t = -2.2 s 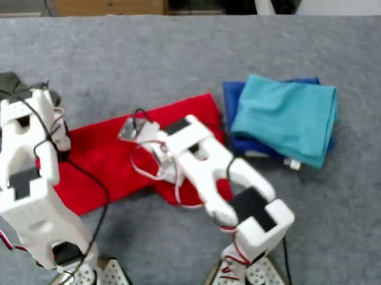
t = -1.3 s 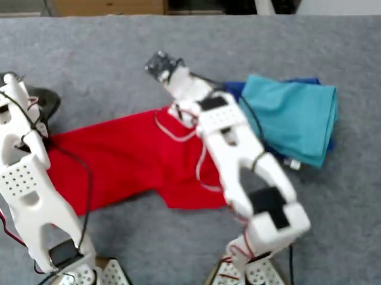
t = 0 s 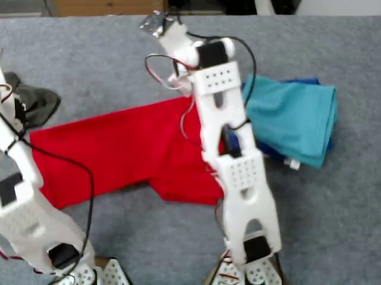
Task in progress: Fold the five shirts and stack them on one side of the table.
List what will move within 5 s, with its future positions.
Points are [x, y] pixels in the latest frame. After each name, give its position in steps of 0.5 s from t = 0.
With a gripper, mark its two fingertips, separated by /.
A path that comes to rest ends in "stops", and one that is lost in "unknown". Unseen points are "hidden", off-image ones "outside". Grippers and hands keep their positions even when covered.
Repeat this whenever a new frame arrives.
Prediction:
red shirt: [129, 151] [129, 151] [129, 151] [129, 151] [129, 151] [129, 151] [129, 150] [123, 146] [121, 144] stops
left gripper: [25, 128]/[15, 134] [40, 163]/[30, 170] [52, 184]/[42, 192] [55, 188]/[45, 198] [54, 188]/[45, 198] [48, 188]/[42, 200] [44, 186]/[41, 199] [42, 184]/[40, 198] [42, 184]/[39, 198] [42, 183]/[39, 197] [43, 177]/[37, 187]
right gripper: [182, 95]/[192, 91] [183, 134]/[188, 123] [187, 195]/[190, 182] [183, 209]/[186, 195] [182, 207]/[185, 194] [180, 195]/[183, 189] [176, 175]/[179, 171] [168, 145]/[170, 141] [164, 134]/[167, 129] [161, 128]/[166, 122] [161, 122]/[166, 114]

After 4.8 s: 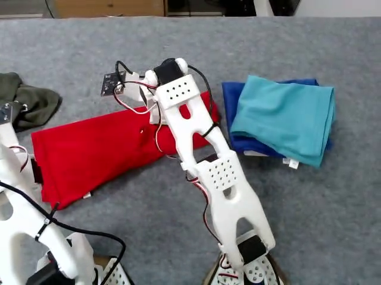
red shirt: [120, 143] [120, 143] [121, 142] [121, 141] [110, 141] [133, 137] [155, 134] [155, 131] [155, 132] [155, 134] [159, 137]
left gripper: [42, 183]/[39, 197] [44, 169]/[33, 172] [56, 174]/[39, 169] [50, 173]/[40, 166] [26, 148]/[23, 150] [104, 132]/[100, 132] [171, 125]/[168, 125] [192, 116]/[182, 115] [141, 103]/[128, 103] [81, 108]/[67, 109] [70, 111]/[57, 112]
right gripper: [160, 125]/[165, 118] [163, 118]/[168, 108] [162, 116]/[167, 107] [162, 116]/[167, 107] [165, 91]/[173, 83] [247, 56]/[258, 50] [292, 50]/[304, 47] [292, 50]/[304, 47] [240, 63]/[252, 58] [161, 105]/[172, 98] [171, 115]/[178, 109]

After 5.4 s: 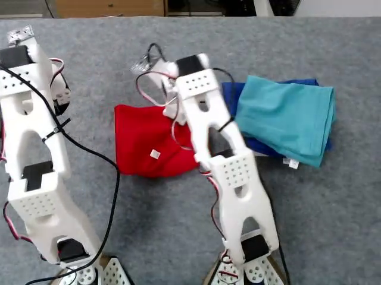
red shirt: [162, 139] [160, 139] [159, 139] [159, 139] [160, 139] [160, 139] [161, 140] [160, 139] [158, 137] [155, 135] [155, 135]
left gripper: [61, 114]/[49, 114] [59, 114]/[47, 114] [58, 118]/[46, 118] [53, 120]/[41, 120] [66, 122]/[55, 122] [93, 126]/[83, 125] [120, 130]/[111, 129] [121, 123]/[112, 122] [105, 108]/[93, 110] [88, 94]/[75, 97] [108, 111]/[92, 114]
right gripper: [179, 123]/[184, 118] [171, 126]/[177, 121] [168, 126]/[174, 122] [176, 128]/[181, 122] [184, 135]/[190, 130] [190, 146]/[197, 141] [196, 158]/[203, 152] [200, 164]/[208, 158] [203, 167]/[212, 160] [205, 170]/[216, 162] [193, 167]/[206, 158]

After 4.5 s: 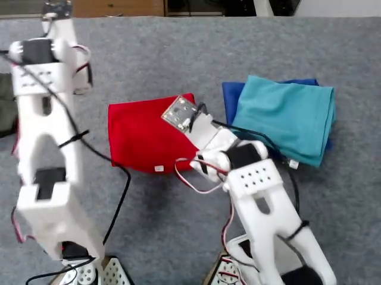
red shirt: [155, 135] [155, 135] [156, 134] [155, 133] [154, 132] [154, 127] [154, 119] [151, 115] [147, 119] [142, 122] [137, 123]
left gripper: [88, 94]/[75, 97] [108, 111]/[92, 114] [123, 117]/[107, 122] [123, 113]/[113, 117] [117, 113]/[113, 115] [116, 105]/[113, 107] [115, 95]/[112, 96] [110, 93]/[107, 94] [105, 105]/[102, 106] [103, 109]/[100, 110] [103, 109]/[100, 110]
right gripper: [205, 170]/[216, 162] [193, 167]/[206, 158] [185, 166]/[199, 156] [184, 164]/[195, 155] [184, 158]/[190, 154] [185, 148]/[188, 145] [187, 136]/[190, 133] [187, 127]/[191, 124] [184, 129]/[188, 127] [171, 130]/[175, 129] [161, 130]/[164, 128]

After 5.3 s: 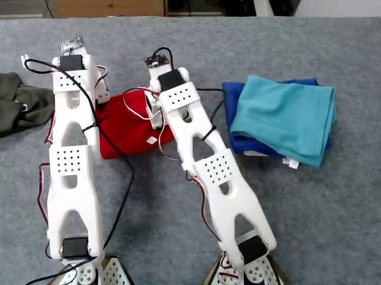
red shirt: [135, 123] [142, 113] [192, 86] [265, 91] [278, 115] [274, 125] stops
dark olive green shirt: [23, 105] [23, 105] [23, 105] [23, 105] [23, 105] [23, 105] [22, 105] [20, 105] [37, 122] [65, 136] [71, 138]
left gripper: [103, 109]/[100, 110] [106, 97]/[103, 99] [150, 75]/[147, 76] [218, 85]/[214, 85] [236, 92]/[226, 95] [154, 68]/[138, 77] [69, 81]/[56, 87] [14, 115]/[9, 117] [52, 128]/[49, 131] [58, 130]/[53, 142] [26, 171]/[21, 177]
right gripper: [160, 128]/[164, 126] [172, 115]/[176, 113] [228, 97]/[232, 96] [302, 116]/[306, 116] [310, 133]/[318, 135] [273, 128]/[288, 128] [237, 125]/[251, 122] [216, 124]/[228, 118] [206, 123]/[218, 117] [178, 118]/[190, 111] [116, 137]/[128, 127]

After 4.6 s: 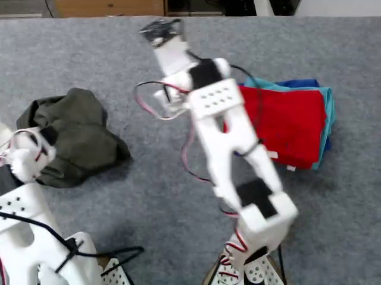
dark olive green shirt: [71, 138] [71, 138] [71, 138] [97, 142] [134, 157] [161, 159] [147, 152] [124, 145] [95, 149] [90, 152] [90, 154]
left gripper: [56, 131]/[51, 144] [18, 181]/[13, 185] [23, 180]/[17, 185] [55, 170]/[40, 176] [83, 161]/[64, 165] [110, 157]/[96, 161] [76, 136]/[67, 140] [26, 112]/[22, 115] outside outside [5, 165]/[1, 168]
right gripper: [172, 116]/[184, 109] [102, 142]/[114, 132] [107, 149]/[112, 144] [127, 150]/[131, 146] [169, 174]/[172, 171] [199, 172]/[203, 169] [202, 173]/[207, 169] [199, 177]/[206, 171] [178, 144]/[189, 135] [150, 131]/[162, 123] [120, 125]/[134, 118]

